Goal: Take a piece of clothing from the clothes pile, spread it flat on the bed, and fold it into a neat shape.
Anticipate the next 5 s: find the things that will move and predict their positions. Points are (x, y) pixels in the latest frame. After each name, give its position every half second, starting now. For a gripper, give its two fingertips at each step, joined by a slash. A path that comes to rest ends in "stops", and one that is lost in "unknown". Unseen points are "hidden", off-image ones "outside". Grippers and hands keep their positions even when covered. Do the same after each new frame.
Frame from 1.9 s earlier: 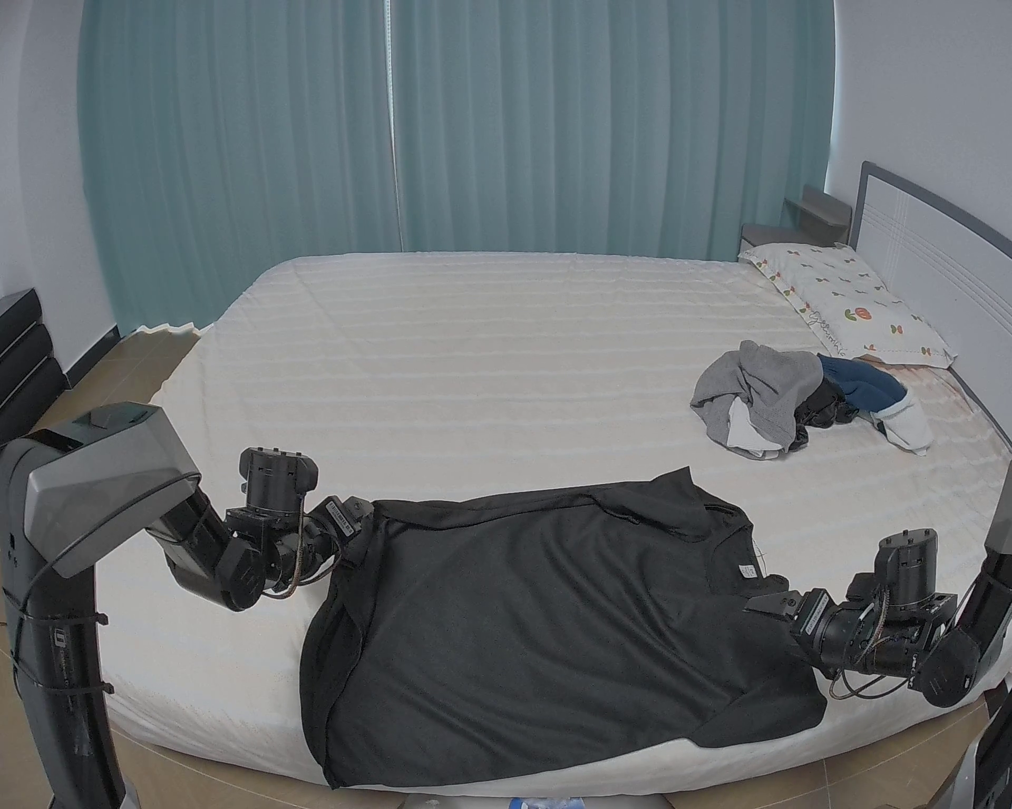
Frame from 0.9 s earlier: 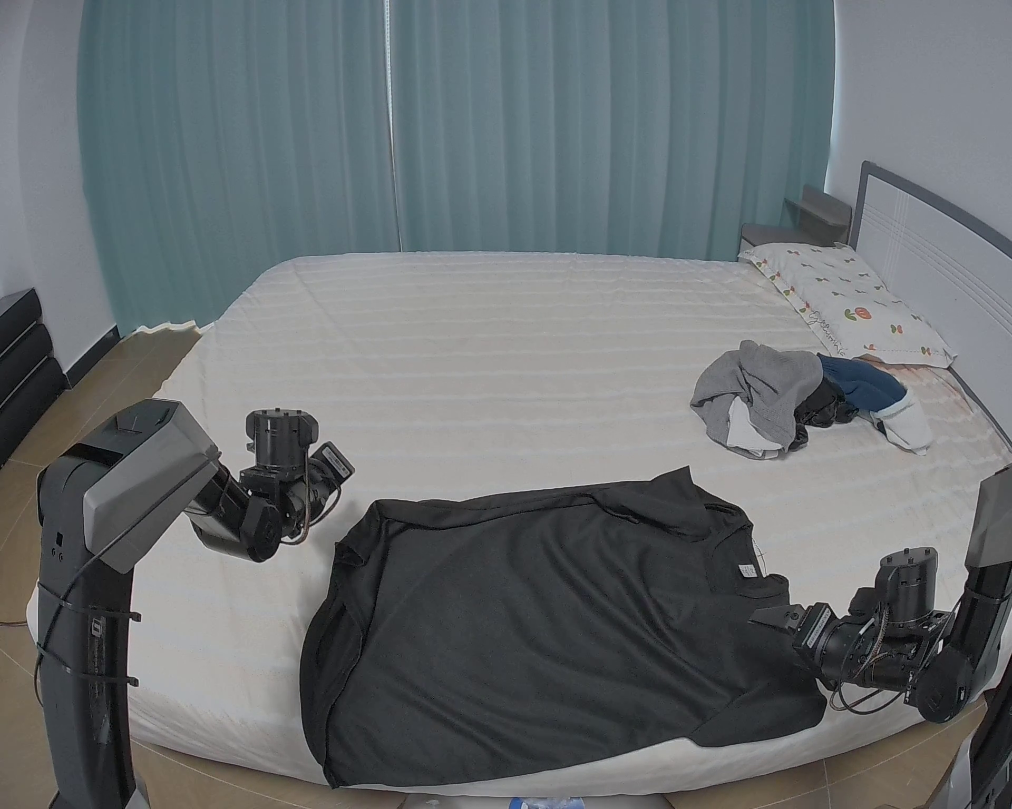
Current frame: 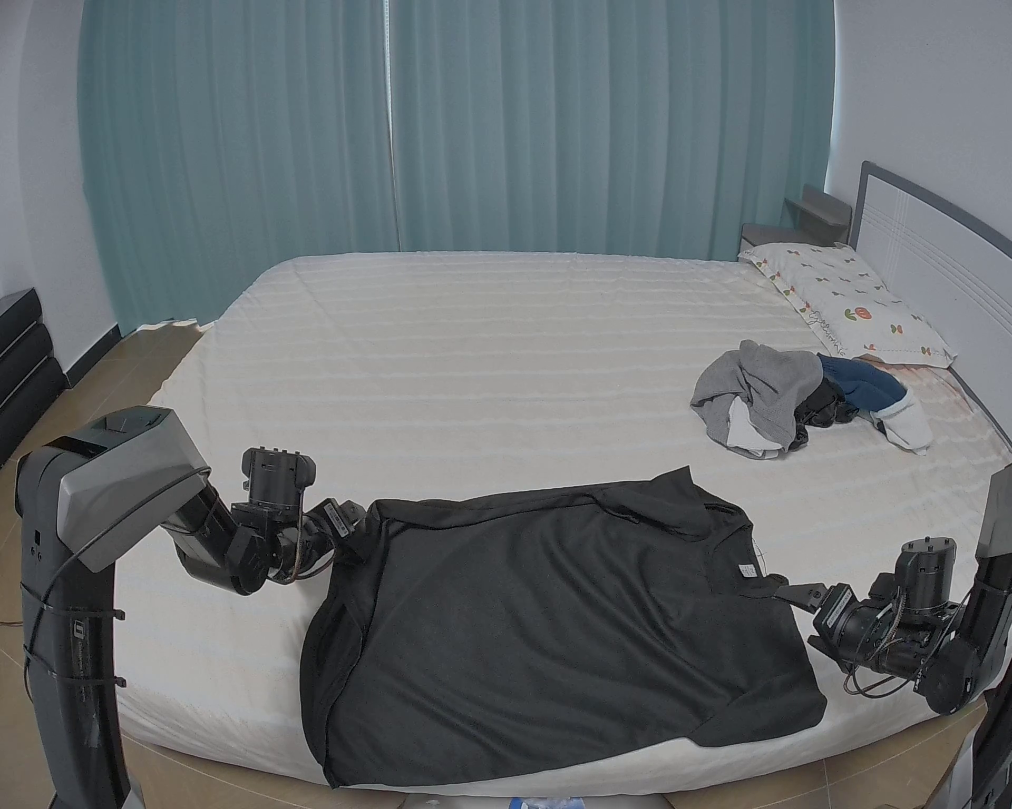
black T-shirt: (553, 634) (553, 634) (553, 634) (552, 627) (551, 620) (548, 615) stops
robot's left gripper: (311, 550)/(363, 515) (311, 555)/(366, 523) (329, 547)/(359, 530) (334, 511)/(338, 509) (323, 465)/(326, 463) (311, 451)/(314, 449) (295, 479)/(336, 441) (288, 491)/(326, 449) (290, 493)/(321, 443) (302, 504)/(334, 453) (319, 506)/(358, 463)

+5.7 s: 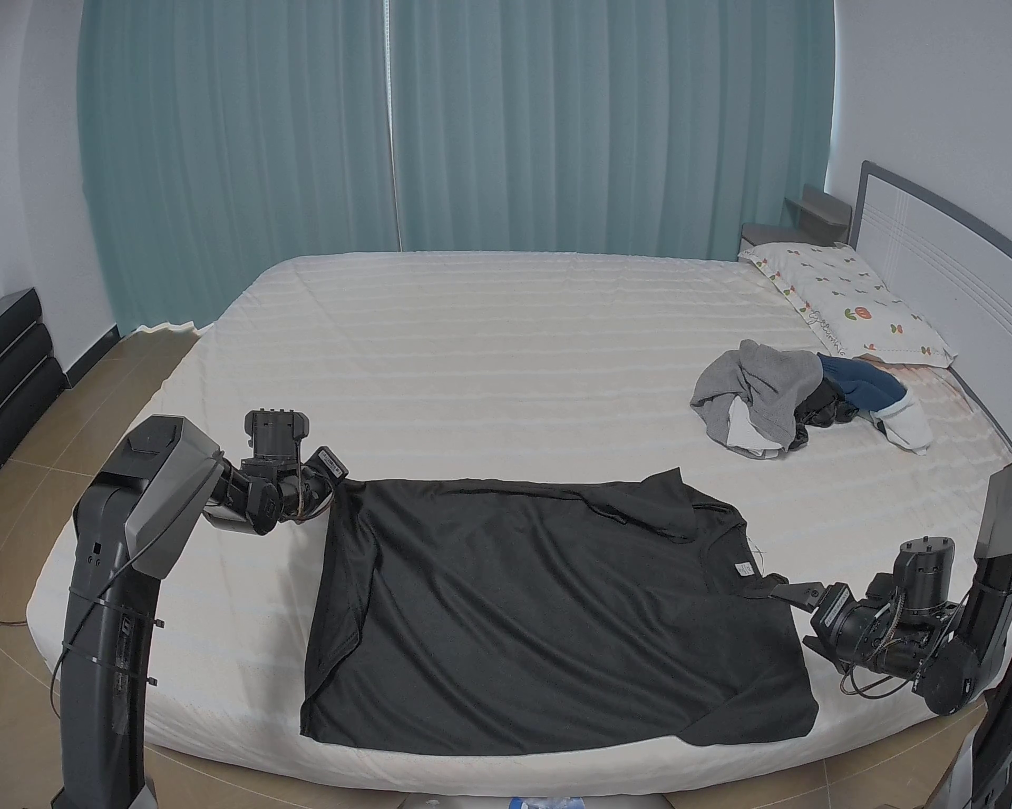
robot's left gripper: (335, 481)/(337, 479) (331, 450)/(333, 448) (306, 481)/(339, 435) (290, 541)/(325, 494) (266, 645)/(315, 614) (280, 691)/(338, 672) (292, 682)/(307, 678) (275, 708)/(278, 707) (260, 750)/(264, 750) stops
robot's right gripper: (777, 586)/(807, 632) (777, 586)/(807, 633) (777, 588)/(806, 634) (777, 588)/(806, 634) (774, 589)/(804, 635) (770, 593)/(800, 639) (770, 593)/(800, 639) (771, 593)/(801, 639) (775, 599)/(810, 639) (770, 649)/(815, 678) (755, 663)/(799, 686)

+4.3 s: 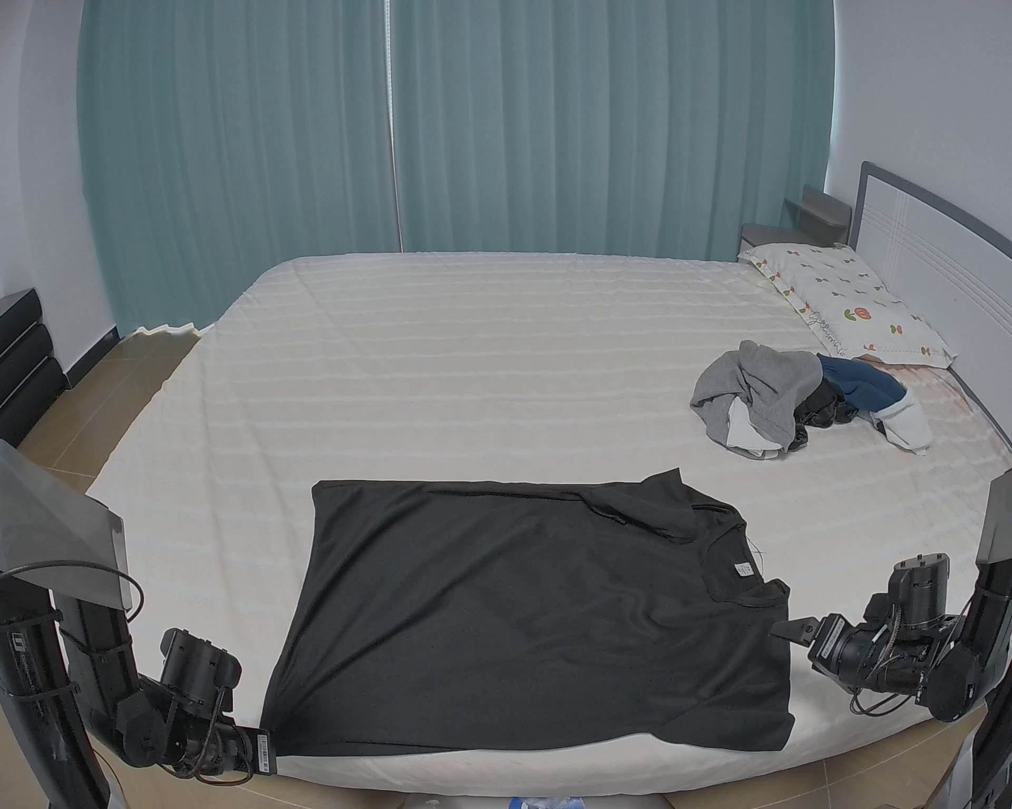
robot's left gripper: (255, 751)/(259, 751) (257, 744)/(261, 745) (258, 745)/(262, 746) (257, 746)/(261, 747) (256, 744)/(260, 745) (256, 744)/(260, 744) (254, 748)/(258, 749) (249, 755)/(253, 755) (235, 747)/(271, 755) (220, 697)/(291, 703) (244, 711)/(305, 692)
robot's right gripper: (776, 622)/(816, 657) (763, 659)/(808, 685) (780, 682)/(784, 684) (795, 708)/(798, 708) (772, 672)/(823, 688) (764, 653)/(798, 668) (796, 690)/(799, 691) (816, 705)/(820, 705) (788, 682)/(837, 690) (779, 591)/(825, 619) (716, 504)/(764, 540)

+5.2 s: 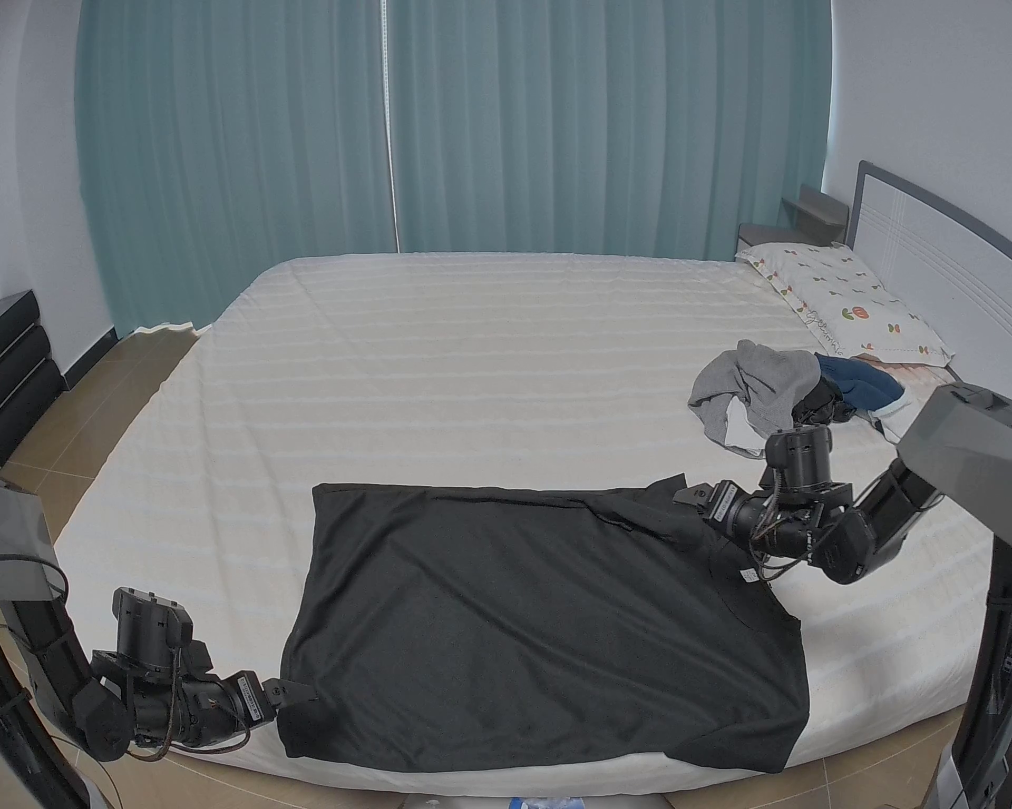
robot's left gripper: (255, 718)/(311, 694) (262, 732)/(313, 702) (263, 735)/(314, 705) (262, 736)/(313, 705) (262, 736)/(313, 705) (262, 736)/(313, 705) (262, 736)/(313, 706) (262, 736)/(313, 706) (262, 736)/(313, 706) (262, 736)/(313, 706) (256, 685)/(300, 642)
robot's right gripper: (681, 490)/(730, 526) (639, 494)/(686, 531) (653, 467)/(700, 506) (618, 496)/(669, 530) (628, 434)/(673, 471) (642, 382)/(683, 414) (621, 430)/(665, 461) (603, 447)/(649, 477) (624, 424)/(626, 426) (602, 419)/(625, 430) (624, 413)/(669, 439)

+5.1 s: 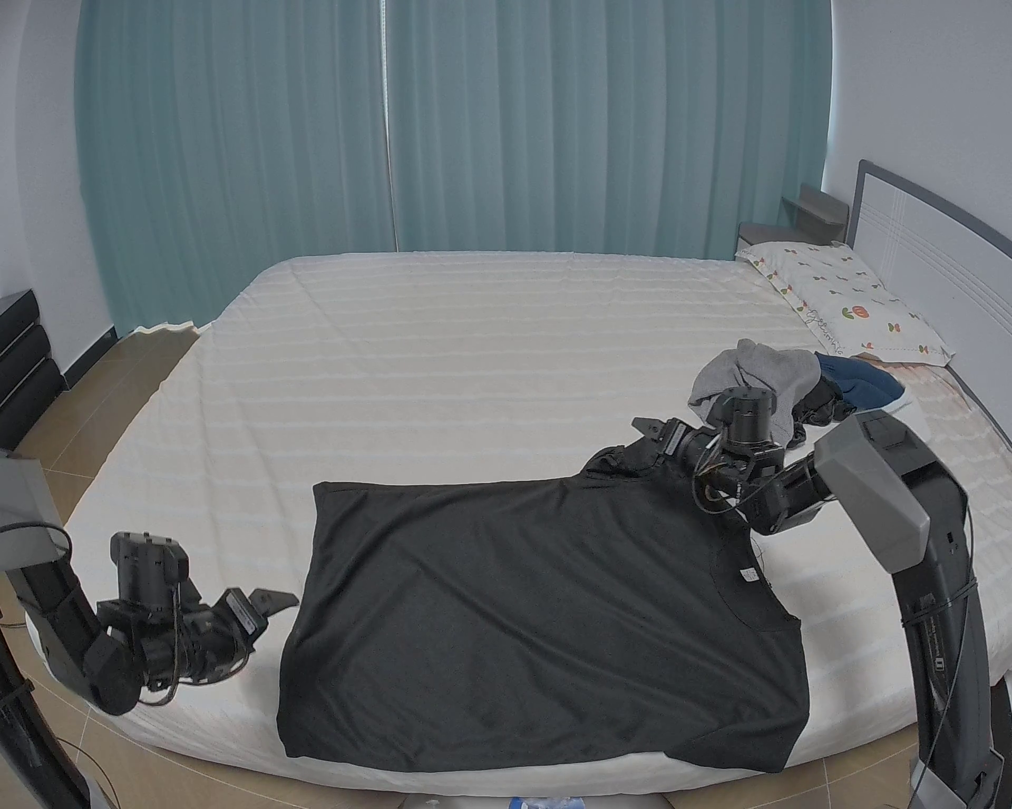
black T-shirt: (544, 623) (544, 623) (544, 623) (544, 623) (544, 623) (545, 619) (549, 600) (553, 583) (550, 596) stops
robot's left gripper: (253, 650)/(295, 604) (278, 506)/(318, 455) (309, 483)/(350, 441) (313, 505)/(353, 465) (330, 486)/(333, 483) (327, 478)/(330, 475) (324, 458)/(326, 455) (320, 446)/(322, 443) (312, 467)/(340, 430) (299, 478)/(333, 430) (285, 529)/(323, 477)
robot's right gripper: (640, 415)/(684, 441) (680, 426)/(722, 453) (692, 438)/(732, 464) (694, 450)/(734, 475) (675, 448)/(717, 472) (689, 462)/(697, 467) (719, 429)/(721, 431) (730, 404)/(732, 405) (712, 424)/(730, 436) (723, 449)/(764, 478) (758, 502)/(801, 536)

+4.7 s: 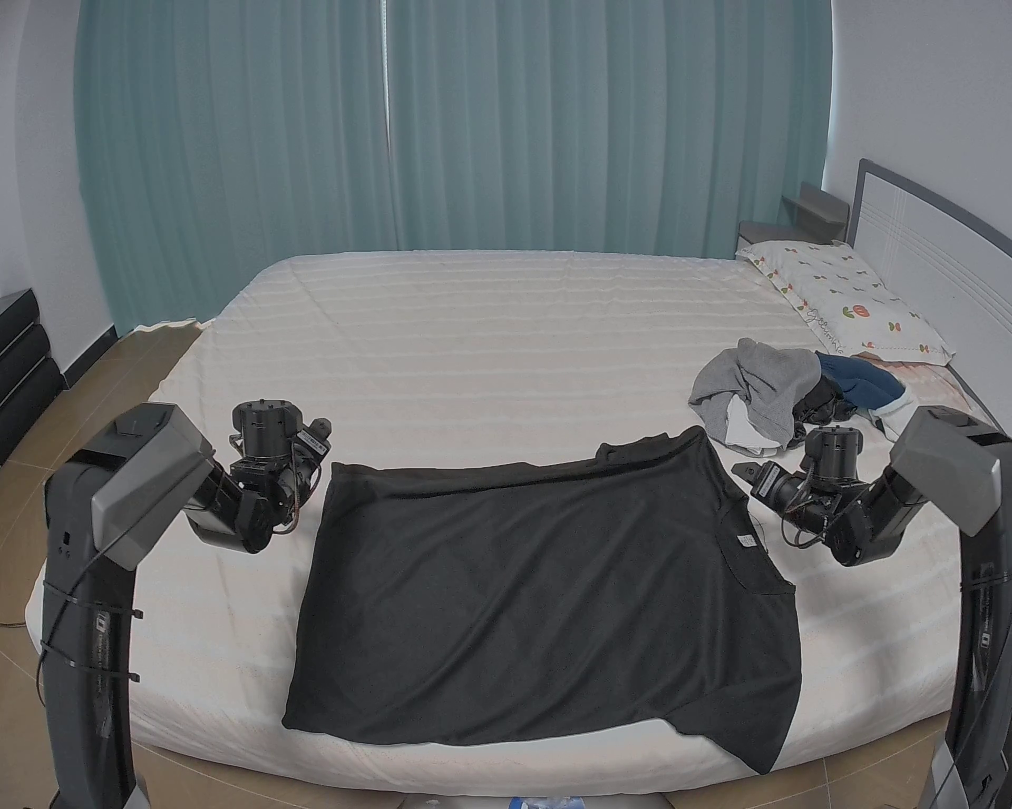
black T-shirt: (550, 596) (550, 596) (551, 568) (552, 547) (551, 547) (549, 547) (549, 546) (549, 545) (548, 543) (546, 538) (544, 534)
robot's left gripper: (290, 475)/(325, 426) (284, 581)/(327, 529) (289, 652)/(332, 601) (291, 657)/(339, 613) (305, 658)/(350, 622) (309, 652)/(312, 650) (310, 646)/(313, 644) (306, 643)/(309, 640) (300, 641)/(303, 638) (297, 632)/(299, 629) (299, 628)/(302, 625)
robot's right gripper: (737, 461)/(779, 492) (767, 535)/(811, 569) (768, 595)/(814, 625) (768, 599)/(814, 629) (770, 600)/(816, 630) (772, 597)/(819, 625) (777, 591)/(818, 612) (756, 577)/(797, 598) (763, 577)/(765, 578) (758, 535)/(760, 536) (739, 519)/(757, 531)

